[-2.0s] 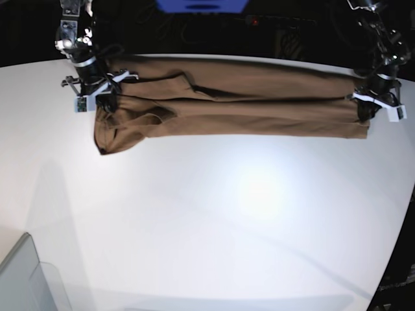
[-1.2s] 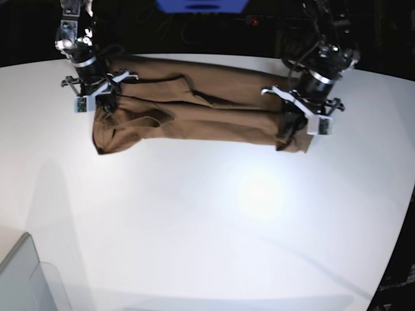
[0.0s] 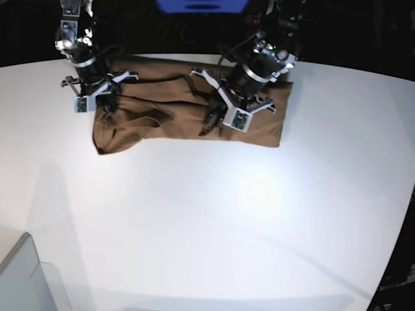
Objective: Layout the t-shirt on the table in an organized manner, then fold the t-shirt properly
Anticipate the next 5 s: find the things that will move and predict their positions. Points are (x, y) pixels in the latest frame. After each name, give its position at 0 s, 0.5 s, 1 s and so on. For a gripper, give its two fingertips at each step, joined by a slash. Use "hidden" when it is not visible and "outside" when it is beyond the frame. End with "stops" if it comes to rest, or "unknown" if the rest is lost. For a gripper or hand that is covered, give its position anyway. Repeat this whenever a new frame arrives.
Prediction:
brown t-shirt: (193, 104) (192, 104) (191, 104) (191, 104) (191, 104) (191, 104) (224, 106) (231, 102) (237, 102) (243, 102) (246, 105)
robot's left gripper: (210, 118)/(206, 116) (192, 115)/(186, 112) (259, 119)/(246, 115) (263, 117)/(251, 114) (263, 115)/(251, 113) (263, 115)/(251, 112) (263, 116)/(251, 113) (269, 121)/(256, 118) (316, 106)/(304, 105) (303, 110)/(303, 110) (289, 112)/(289, 112)
robot's right gripper: (113, 106)/(112, 106) (113, 106)/(112, 106) (113, 106)/(111, 106) (118, 112)/(98, 113) (120, 108)/(97, 106) (113, 118)/(109, 118) (206, 106)/(202, 108) (234, 104)/(231, 106) (233, 111)/(230, 113) (243, 113)/(239, 116) (289, 112)/(286, 114)

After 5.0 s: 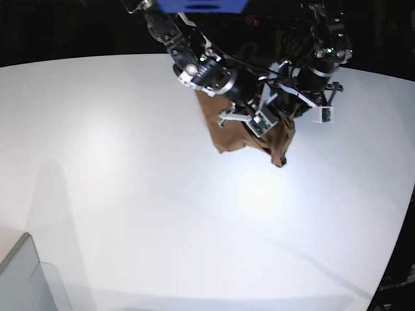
robot's left gripper: (289, 112)/(289, 112) (316, 107)/(316, 107) (333, 109)/(332, 109) (355, 105)/(355, 105) (363, 105)/(363, 105) (363, 105)/(363, 105) (369, 103)/(369, 103) (373, 103)/(373, 103) (373, 102)/(373, 102) (392, 116)/(392, 116) (369, 109)/(354, 109)
robot's right gripper: (289, 112)/(286, 114) (280, 107)/(277, 109) (280, 96)/(270, 104) (291, 100)/(274, 115) (233, 114)/(232, 114) (263, 60)/(263, 61) (244, 96)/(243, 96) (226, 93)/(225, 93) (273, 63)/(272, 64) (250, 89)/(249, 90) (247, 88)/(247, 89)

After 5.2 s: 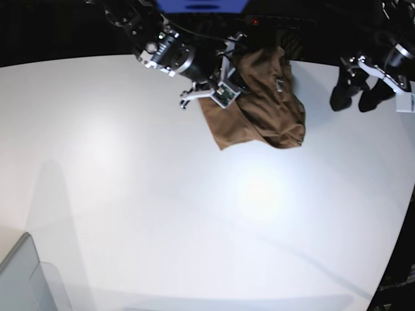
brown t-shirt: (252, 100) (253, 100) (249, 105) (243, 113) (237, 120) (206, 124) (169, 126) (161, 126) (159, 129) (159, 134) (160, 134)
robot's left gripper: (361, 109)/(336, 106) (311, 107)/(285, 104) (291, 106)/(267, 104) (267, 106)/(262, 105) (260, 139)/(256, 135) (196, 170)/(193, 163) (159, 157)/(160, 148) (151, 161)/(158, 141) (154, 206)/(158, 177) (208, 229)/(201, 199) (329, 191)/(308, 171)
robot's right gripper: (247, 88)/(246, 89) (233, 95)/(232, 95) (233, 95)/(233, 96) (193, 117)/(192, 118) (160, 112)/(159, 112) (114, 111)/(113, 111) (98, 110)/(97, 110) (101, 111)/(100, 111) (101, 111)/(100, 111) (130, 115)/(129, 115) (120, 135)/(119, 135)

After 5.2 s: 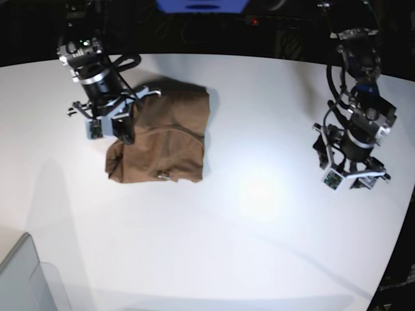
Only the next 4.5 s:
robot's left gripper: (346, 183)/(323, 165) (362, 165)/(339, 149) (367, 155)/(343, 139) (390, 122)/(364, 114) outside/(405, 71) outside/(407, 72) outside/(407, 75) (381, 37)/(381, 37) (295, 27)/(295, 27) (269, 29)/(269, 29)
robot's right gripper: (131, 139)/(131, 139) (150, 119)/(149, 119) (148, 108)/(147, 108) (157, 100)/(156, 100) (184, 94)/(183, 94) (161, 93)/(160, 94) (160, 89)/(159, 90) (146, 40)/(145, 40) (127, 18)/(127, 18) (126, 15)/(125, 15)

